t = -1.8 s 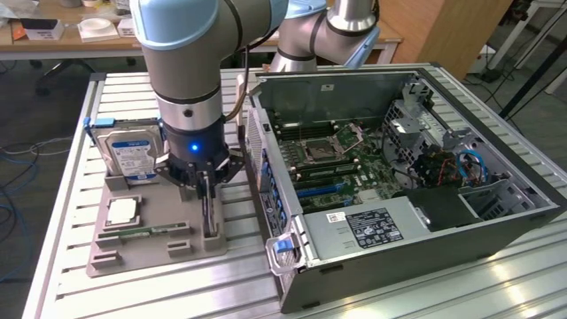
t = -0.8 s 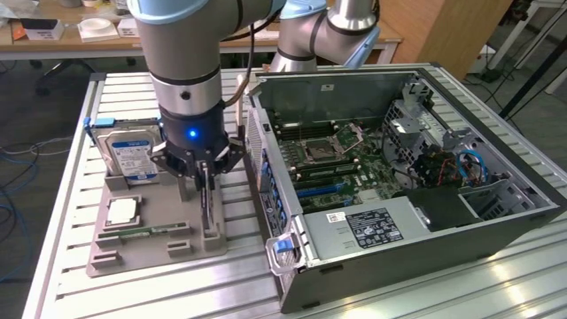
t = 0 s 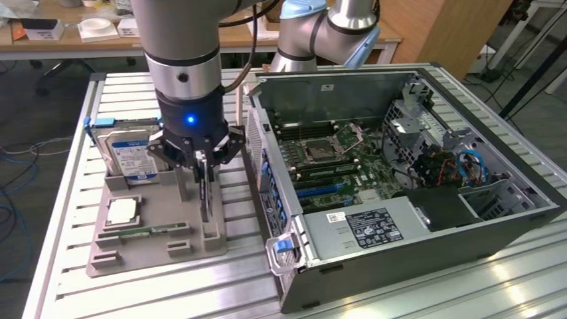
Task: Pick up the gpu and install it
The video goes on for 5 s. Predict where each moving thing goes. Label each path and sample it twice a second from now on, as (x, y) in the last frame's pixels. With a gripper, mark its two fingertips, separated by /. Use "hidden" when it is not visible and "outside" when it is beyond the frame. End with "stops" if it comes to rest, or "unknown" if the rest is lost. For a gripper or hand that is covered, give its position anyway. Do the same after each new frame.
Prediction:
graphics card: (204, 190) (203, 186) (202, 183) (201, 179) (200, 171) (200, 163) (199, 155) (198, 147) (198, 144) (198, 140) (198, 137)
gripper: (210, 179)/(200, 180) (211, 179)/(200, 180) (210, 176)/(199, 177) (208, 170)/(197, 170) (207, 162)/(196, 163) (206, 156)/(195, 156) (205, 149)/(193, 150) (204, 138)/(192, 139) (203, 129)/(190, 130) stops

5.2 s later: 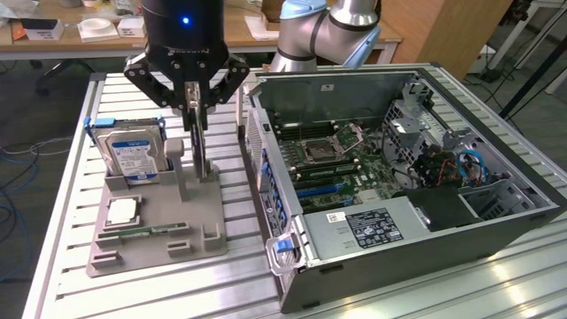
graphics card: (198, 136) (198, 131) (198, 126) (198, 121) (207, 120) (218, 119) (226, 118) (233, 117) (237, 117) (242, 116) (246, 116)
gripper: (202, 127)/(189, 128) (201, 118)/(188, 119) (201, 113)/(187, 114) (203, 113)/(190, 114) (213, 112)/(200, 113) (222, 111)/(209, 112) (231, 111)/(218, 111) (234, 110)/(222, 111) (235, 110)/(222, 111) (239, 110)/(227, 111) (247, 109)/(234, 110)

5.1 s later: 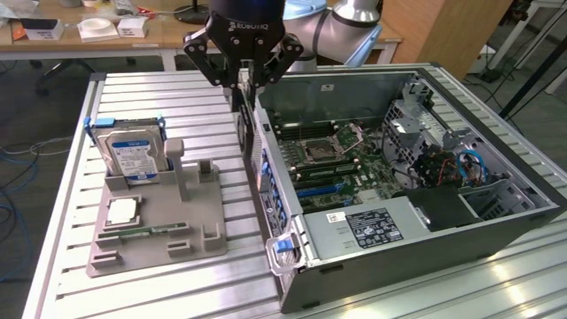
graphics card: (247, 116) (254, 115) (261, 114) (268, 113) (277, 113) (285, 112) (293, 111) (303, 110) (312, 109) (321, 107) (330, 106)
gripper: (248, 109)/(236, 110) (255, 109)/(243, 109) (262, 108)/(250, 109) (269, 107)/(257, 108) (277, 107)/(266, 107) (285, 106)/(274, 107) (293, 105)/(281, 106) (303, 104)/(292, 105) (314, 104)/(303, 104) (324, 103)/(314, 103) (333, 102)/(323, 103)

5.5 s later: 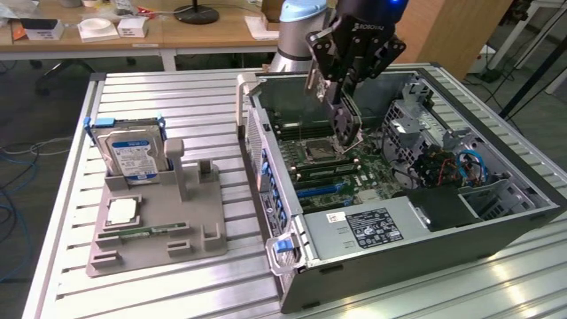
graphics card: (339, 105) (347, 105) (355, 104) (363, 103) (368, 102) (372, 101) stops
gripper: (342, 101)/(332, 102) (350, 101)/(340, 101) (357, 100)/(348, 100) (365, 99)/(355, 100) (372, 99)/(362, 99) (378, 98)/(369, 99) stops

